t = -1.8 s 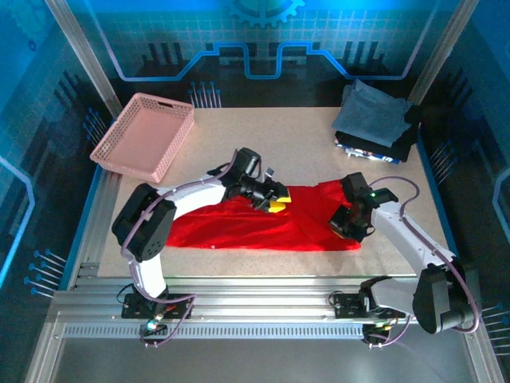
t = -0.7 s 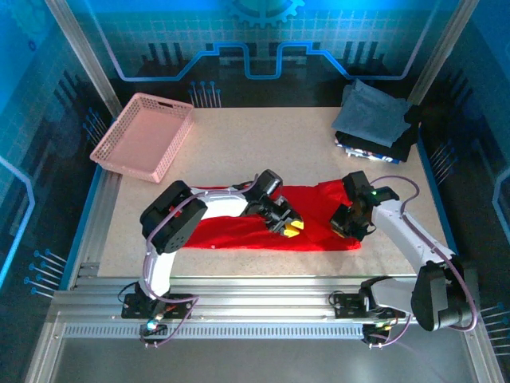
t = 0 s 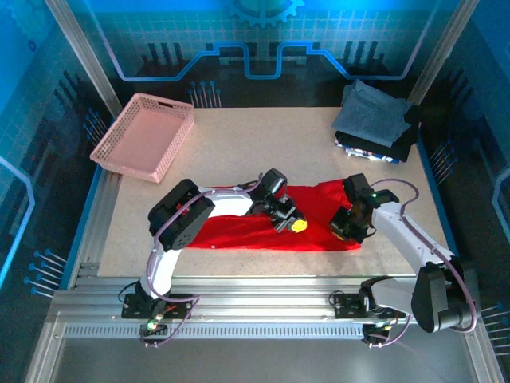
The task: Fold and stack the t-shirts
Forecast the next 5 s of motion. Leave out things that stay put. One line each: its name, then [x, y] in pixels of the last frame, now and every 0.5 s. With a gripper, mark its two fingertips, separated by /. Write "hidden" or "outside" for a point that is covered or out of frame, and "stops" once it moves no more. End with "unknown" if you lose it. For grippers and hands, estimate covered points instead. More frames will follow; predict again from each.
robot's left gripper: [305, 228]/[306, 227] [290, 227]/[290, 227] [292, 222]/[294, 220] [301, 227]/[304, 225] [298, 230]/[302, 226] [294, 233]/[299, 229] [300, 230]/[305, 225] [304, 235]/[309, 231] [306, 238]/[311, 233] [306, 237]/[306, 237] [296, 241]/[306, 233]
robot's right gripper: [336, 234]/[337, 234] [336, 246]/[346, 253] [338, 232]/[347, 238] [337, 231]/[341, 234] [344, 225]/[344, 226] [343, 221]/[349, 224] [334, 208]/[354, 217] [324, 209]/[343, 219] [322, 209]/[339, 219] [323, 215]/[341, 224] [325, 216]/[343, 225]

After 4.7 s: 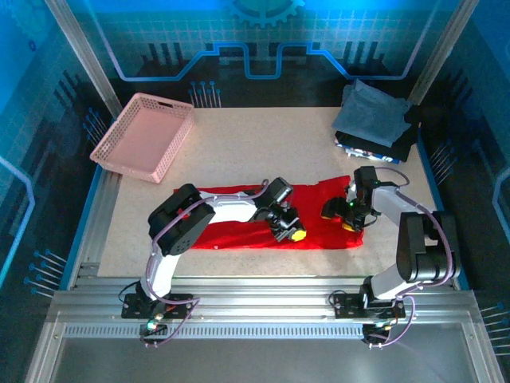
red t-shirt with teddy bear print: [268, 216] [268, 216] [268, 216] [262, 211] [247, 199] [243, 193] [245, 192] [247, 193] [256, 191] [268, 188] [268, 188]
robot's left gripper: [303, 237]/[303, 236] [291, 223]/[301, 215] [230, 187]/[233, 185] [204, 201]/[204, 201] [197, 223]/[197, 223] [230, 222]/[231, 222] [220, 176]/[221, 176] [218, 220]/[218, 220] [254, 225]/[254, 225] [245, 204]/[258, 196] [230, 261]/[241, 249]
robot's right gripper: [324, 216]/[342, 226] [327, 209]/[346, 219] [327, 215]/[336, 220] [328, 228]/[328, 228] [306, 183]/[307, 183] [272, 135]/[279, 140] [284, 129]/[292, 134] [276, 181]/[281, 183] [284, 161]/[289, 163] [290, 152]/[306, 160] [298, 249]/[313, 259]

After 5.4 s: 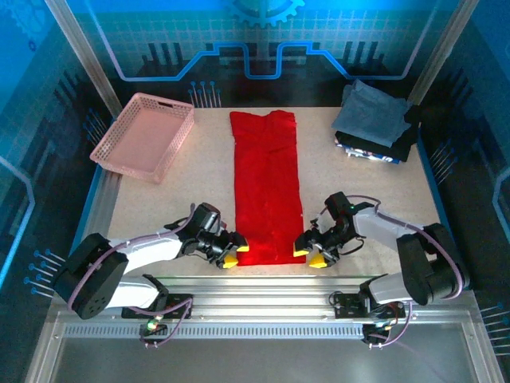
red t-shirt with teddy bear print: [268, 188] [268, 188] [267, 185] [265, 162] [265, 155] [265, 152] [265, 152] [265, 151] [265, 151] [267, 162] [268, 177]
robot's left gripper: [237, 261]/[247, 250] [244, 257]/[247, 254] [244, 244]/[245, 244] [242, 176]/[243, 176] [237, 157]/[237, 156] [241, 153]/[245, 148] [212, 99]/[220, 85] [218, 192]/[226, 178] [232, 198]/[240, 185] [243, 187]/[243, 187] [238, 223]/[239, 222]
robot's right gripper: [295, 254]/[309, 263] [295, 254]/[299, 256] [297, 245]/[297, 246] [291, 189]/[292, 190] [290, 154]/[290, 155] [286, 150]/[290, 154] [307, 100]/[316, 109] [303, 184]/[314, 194] [287, 183]/[296, 192] [291, 187]/[292, 187] [297, 221]/[298, 221]

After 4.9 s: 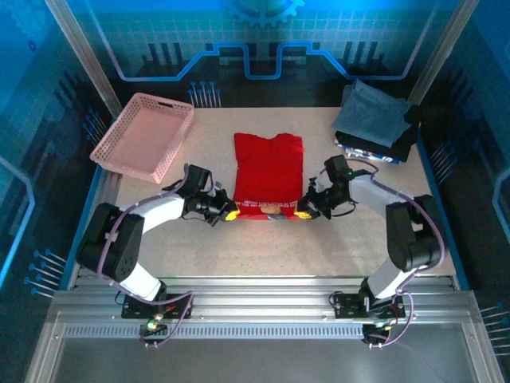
red t-shirt with teddy bear print: [269, 177] [268, 178] [267, 179] [266, 180] [266, 180] [267, 176] [267, 175] [267, 175] [267, 168] [294, 135] [303, 109]
robot's left gripper: [238, 213]/[238, 212] [238, 199]/[238, 199] [241, 162]/[241, 162] [232, 125]/[243, 104] [243, 137]/[247, 132] [238, 167]/[241, 165] [233, 139]/[248, 123] [206, 153]/[221, 138] [184, 164]/[201, 150] [187, 181]/[204, 167] [189, 179]/[206, 165]
robot's right gripper: [296, 212]/[296, 212] [298, 206]/[299, 207] [294, 169]/[294, 169] [304, 124]/[316, 133] [287, 162]/[292, 165] [277, 171]/[284, 176] [287, 156]/[306, 161] [283, 172]/[302, 176] [283, 164]/[283, 164] [306, 124]/[307, 124] [313, 97]/[314, 97]

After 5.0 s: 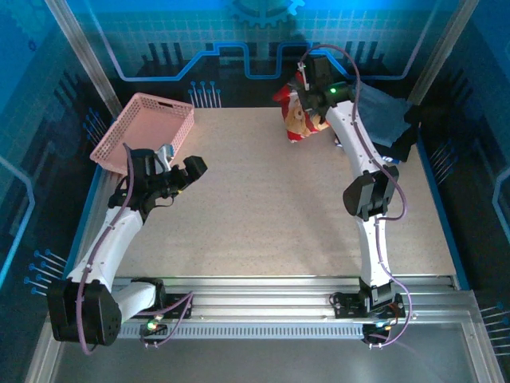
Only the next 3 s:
red t-shirt with teddy bear print: [304, 107] [331, 87] [365, 104] [371, 107] stops
robot's left gripper: [189, 179]/[206, 165] [189, 182]/[206, 168] [188, 183]/[206, 170] [179, 181]/[200, 168] [149, 203]/[175, 195] [162, 189]/[187, 186] [163, 181]/[188, 179]
robot's right gripper: [313, 95]/[314, 95] [342, 77]/[343, 77] [393, 95]/[403, 98] [395, 120]/[424, 131] [338, 198]/[366, 199] [335, 184]/[362, 183] [335, 180]/[363, 179]

